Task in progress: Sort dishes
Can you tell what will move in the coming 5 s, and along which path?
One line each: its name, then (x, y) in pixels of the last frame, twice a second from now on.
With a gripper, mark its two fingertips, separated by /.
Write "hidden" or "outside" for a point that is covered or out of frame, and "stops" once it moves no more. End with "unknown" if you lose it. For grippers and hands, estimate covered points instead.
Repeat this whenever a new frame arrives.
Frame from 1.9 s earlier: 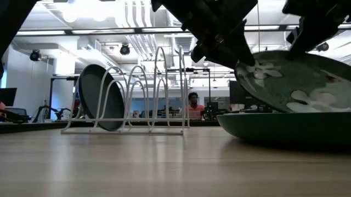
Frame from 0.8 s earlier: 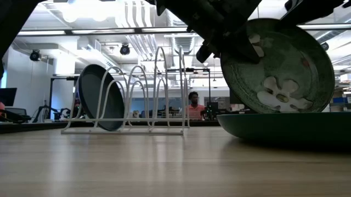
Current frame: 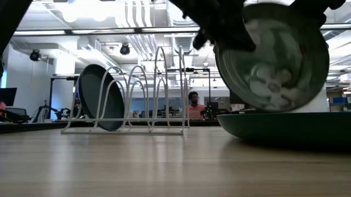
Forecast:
green floral plate: (272, 57) (216, 19) (156, 1) (144, 12) (133, 23) (124, 34) (123, 47) (123, 59) (123, 67) (124, 76) (124, 87)
robot's left gripper: (249, 35)/(252, 33) outside outside outside (119, 5)/(122, 5) (115, 21)/(117, 21) (114, 35)/(116, 35) (115, 46)/(118, 45) (115, 54)/(118, 53) (115, 61)/(118, 60) (115, 71)/(119, 70)
robot's right gripper: (289, 10)/(283, 21) (298, 4)/(292, 17) (291, 20)/(288, 30) (287, 21)/(284, 30) (286, 22)/(283, 30) (286, 23)/(283, 32) (285, 24)/(283, 32) (284, 25)/(282, 33) (284, 27)/(283, 34) stops

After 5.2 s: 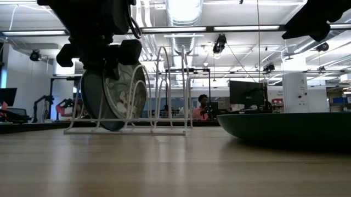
green floral plate: (124, 89) (124, 90) (124, 91) (125, 94) stops
robot's left gripper: (115, 71)/(119, 70) (115, 71)/(119, 71) (115, 72)/(119, 72) (117, 77)/(120, 77) (117, 79)/(121, 79) (112, 72)/(123, 73) (114, 60)/(127, 61) (107, 56)/(120, 58) (116, 42)/(128, 43) (132, 13)/(139, 13) (135, 10)/(135, 10)
robot's right gripper: (284, 30)/(283, 37) (284, 31)/(283, 39) (285, 32)/(283, 40) (285, 32)/(283, 40) (284, 32)/(283, 40) (284, 32)/(283, 40) (284, 32)/(283, 40) (284, 32)/(283, 40) (278, 31)/(277, 40) (242, 32)/(242, 41) (210, 47)/(210, 48)

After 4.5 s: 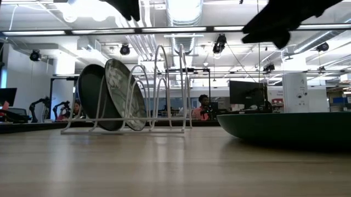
robot's left gripper: (132, 13)/(139, 13) (135, 10)/(135, 10) (136, 8)/(136, 8) (135, 8)/(135, 8) (136, 7)/(136, 7) (136, 7)/(136, 7) (149, 9)/(149, 9) (197, 45)/(197, 45) (228, 76)/(228, 76) (240, 91)/(240, 91) (245, 98)/(245, 98)
robot's right gripper: (242, 32)/(242, 41) (210, 47)/(210, 48) (189, 57)/(189, 57) (180, 69)/(180, 69) (185, 74)/(185, 74) (189, 74)/(189, 74) (243, 72)/(243, 72) (285, 69)/(285, 69) (316, 101)/(316, 105) (315, 107)/(315, 112) (313, 108)/(312, 117)

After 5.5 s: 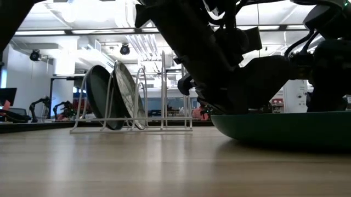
blue patterned plate: hidden (296, 119) (296, 118) hidden hidden hidden (299, 115) (297, 107) (291, 96) (285, 87) (282, 82)
robot's left gripper: (248, 106)/(248, 106) (252, 105)/(252, 105) (256, 101)/(256, 101) (256, 103)/(256, 103) (260, 98)/(260, 98) (263, 98)/(263, 98) (262, 100)/(262, 100) (280, 68)/(280, 68) (252, 33)/(252, 33) (219, 2)/(219, 2) outside
robot's right gripper: (309, 115)/(308, 122) (305, 116)/(304, 117) (304, 116)/(304, 117) (305, 118)/(304, 120) (301, 113)/(301, 113) (302, 108)/(302, 109) (308, 109)/(308, 110) (299, 87)/(299, 87) (284, 67)/(284, 67) (272, 57)/(272, 57) (277, 46)/(277, 46)

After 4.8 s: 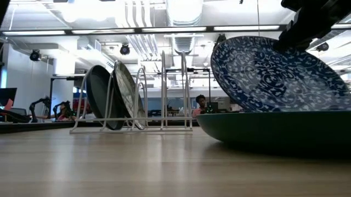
blue patterned plate: (282, 82) (283, 82) (282, 82) (274, 77) (263, 74) (262, 64) (248, 45) (243, 44) (226, 35) (185, 13) (165, 2)
robot's left gripper: outside outside outside outside (209, 12)/outside (201, 32)/(212, 14) (212, 33)/(222, 18) (212, 22)/(214, 20) (198, 6)/(200, 5) outside outside
robot's right gripper: (275, 48)/(275, 48) (276, 47)/(276, 47) (275, 48)/(275, 48) (268, 42)/(268, 42) (262, 38)/(262, 38) (263, 25)/(263, 25) (256, 7)/(256, 7) (256, 5)/(256, 6) (259, 1)/(254, 10) (271, 9)/(266, 21) (271, 23)/(267, 34)

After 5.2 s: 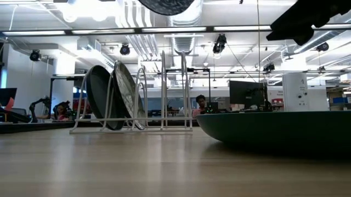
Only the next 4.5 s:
green floral plate: (130, 95) (130, 95) (130, 95) (130, 95) (133, 95) (136, 95) (140, 95) (141, 95) stops
blue patterned plate: (163, 0) (136, 4) (140, 14) (143, 23) (147, 33) (152, 44) (156, 55) (159, 66) (161, 74) (163, 82)
white wire dish rack: (135, 99) (135, 99) (135, 99) (135, 99) (138, 99) (141, 99) (145, 99) (146, 99) stops
small dark teal plate: (106, 97) (106, 97) (106, 97) (106, 97) (109, 98) (113, 98) (117, 98) (118, 98) stops
robot's left gripper: outside outside outside outside (135, 6)/(135, 6) (142, 17)/(143, 17) (148, 28)/(149, 28) (152, 35)/(152, 35) (155, 42)/(156, 42) (157, 49)/(158, 49)
robot's right gripper: (271, 28)/(267, 38) (271, 30)/(268, 40) (271, 35)/(268, 44) (271, 35)/(268, 44) (271, 35)/(268, 45) (271, 36)/(268, 46) stops

